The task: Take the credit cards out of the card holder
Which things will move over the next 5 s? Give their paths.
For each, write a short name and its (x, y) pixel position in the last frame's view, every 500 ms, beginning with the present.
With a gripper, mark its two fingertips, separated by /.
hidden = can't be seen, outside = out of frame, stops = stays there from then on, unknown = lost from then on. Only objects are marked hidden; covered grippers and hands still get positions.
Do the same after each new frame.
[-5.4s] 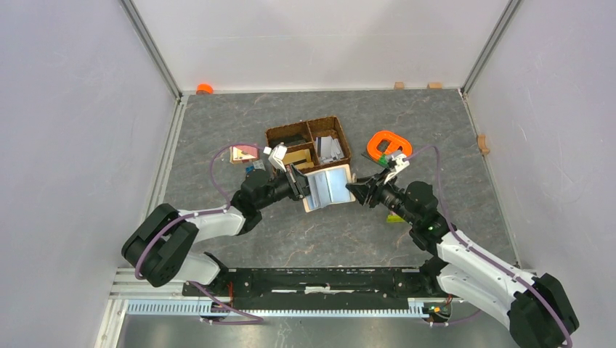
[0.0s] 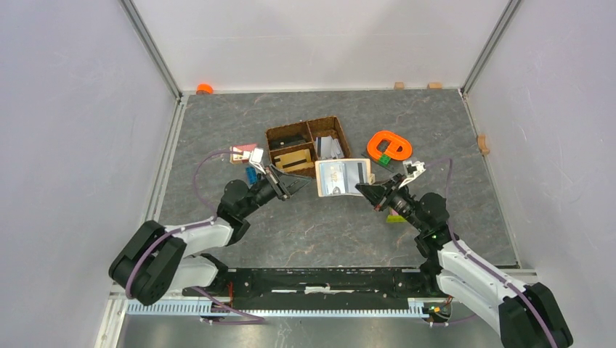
tan card holder with blue sleeves: (344, 178) (342, 178) (341, 179) (338, 181) (336, 185) (334, 187) (331, 187) (331, 186) (335, 186) (338, 186) (341, 187)
white printed credit card: (332, 178) (330, 178) (328, 179) (326, 182) (325, 187) (324, 189) (321, 189) (322, 189) (325, 189) (327, 188) (330, 189)
grey credit card with black stripe: (355, 178) (354, 178) (353, 179) (351, 181) (349, 183) (346, 184) (343, 184) (344, 184) (348, 184) (351, 184) (354, 185)
robot's left gripper: (310, 177)/(311, 177) (299, 177)/(308, 177) (315, 182)/(322, 187) (321, 184)/(325, 188) (323, 187)/(323, 187) (321, 187)/(321, 187) (319, 187)/(319, 187) (322, 187)/(322, 187) (326, 187)/(326, 187) stops
robot's right gripper: (358, 183)/(358, 183) (361, 182)/(361, 182) (357, 184)/(357, 184) (353, 187)/(353, 187) (351, 190)/(352, 189) (356, 185)/(365, 179) (359, 182)/(367, 174) (339, 197)/(341, 191) (337, 195)/(339, 192) stops

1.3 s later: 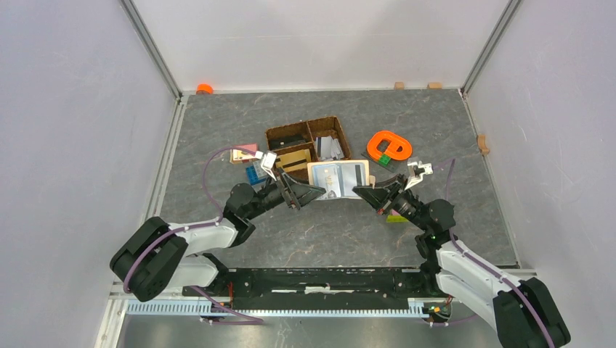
white printed credit card: (326, 181) (325, 185) (324, 189) (322, 189) (321, 189) (324, 189) (326, 188) stops
robot's left gripper: (319, 184)/(325, 189) (323, 186)/(324, 187) (323, 188)/(323, 188) (319, 187)/(319, 187) (321, 187)/(321, 187) (324, 187)/(324, 187) stops
robot's right gripper: (355, 186)/(355, 186) (352, 189)/(352, 189) (353, 188)/(359, 183) (362, 181)/(372, 174) (346, 192)/(350, 186) (337, 196)/(340, 191) stops

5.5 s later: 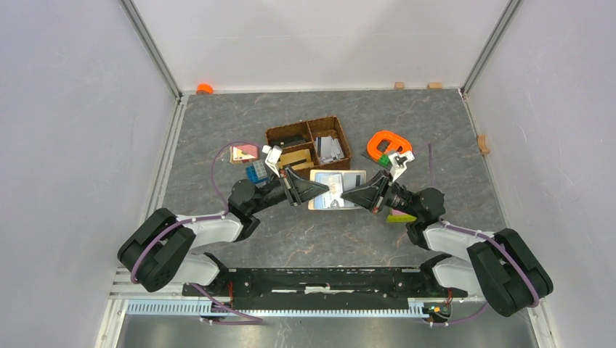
tan card holder with blue sleeves: (337, 189) (333, 188) (333, 188) (335, 191) (338, 192) (339, 192) (338, 190) (326, 185) (290, 169) (272, 170) (271, 172)
white printed credit card: (331, 190) (328, 188) (328, 188) (330, 191) (333, 192) (335, 193) (338, 191) (341, 187) (337, 156) (330, 140) (328, 148)
grey credit card with black stripe: (352, 190) (348, 188) (347, 187) (350, 190) (353, 193) (354, 192) (352, 189) (340, 182) (302, 163) (282, 163) (282, 165)
robot's left gripper: (328, 186)/(328, 186) (324, 185)/(324, 185) (324, 184)/(324, 184) (326, 187)/(326, 187) (328, 187)/(328, 187) (330, 189)/(330, 189) (329, 187)/(329, 187) (319, 183)/(319, 183) (284, 168)/(284, 168) (267, 170)/(267, 170) (267, 171)/(267, 171)
robot's right gripper: (342, 193)/(342, 193) (347, 190)/(347, 190) (348, 191)/(348, 188) (341, 198)/(341, 194) (339, 198)/(339, 196) (338, 198)/(338, 198) (342, 193)/(342, 193) (345, 190)/(345, 190) (343, 161)/(343, 161) (335, 142)/(335, 142) (324, 142)/(330, 142)

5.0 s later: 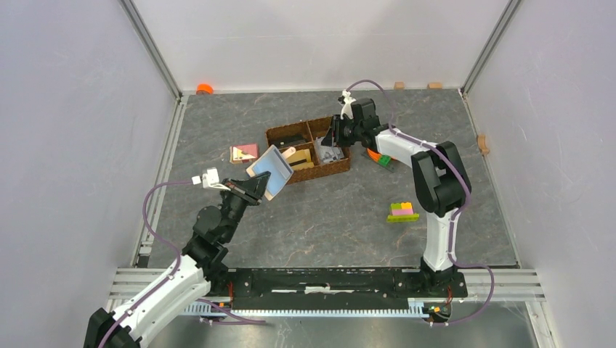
tan card holder with blue sleeves: (271, 172) (274, 173) (303, 178) (320, 183) (324, 185) (327, 183) (328, 184) (324, 190) stops
grey credit card with black stripe: (282, 165) (286, 166) (316, 173) (334, 178) (339, 182) (340, 183) (339, 184) (333, 189) stops
robot's left gripper: (267, 171)/(267, 171) (271, 172)/(271, 172) (298, 178)/(298, 178) (311, 182)/(311, 182) (312, 184)/(312, 184) (293, 170)/(296, 170) (312, 183)/(313, 184) (325, 188)/(326, 188) stops
robot's right gripper: (325, 142)/(330, 142) (331, 148)/(345, 145) (338, 184)/(354, 175) (343, 184)/(352, 175) (346, 186)/(346, 181) (346, 183)/(346, 183) (347, 183)/(347, 183) (340, 190)/(340, 190) stops

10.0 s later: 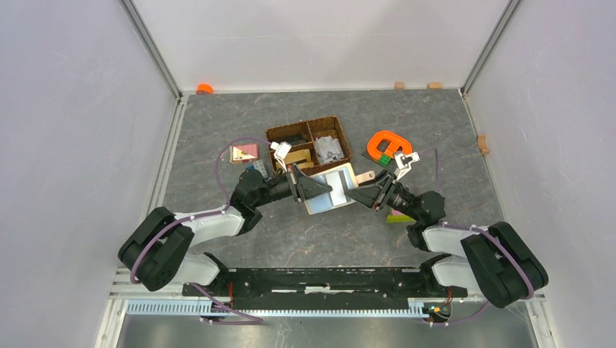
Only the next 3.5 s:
tan card holder with blue sleeves: (332, 188) (333, 188) (331, 189) (334, 190) (336, 191) (339, 190) (347, 186) (351, 186)
robot's right gripper: (345, 190)/(346, 187) (341, 188)/(341, 188) (342, 190)/(342, 189) (346, 190)/(345, 190) (346, 192)/(346, 192) (346, 192)/(346, 192) (357, 188)/(357, 188) (368, 183)/(368, 183)

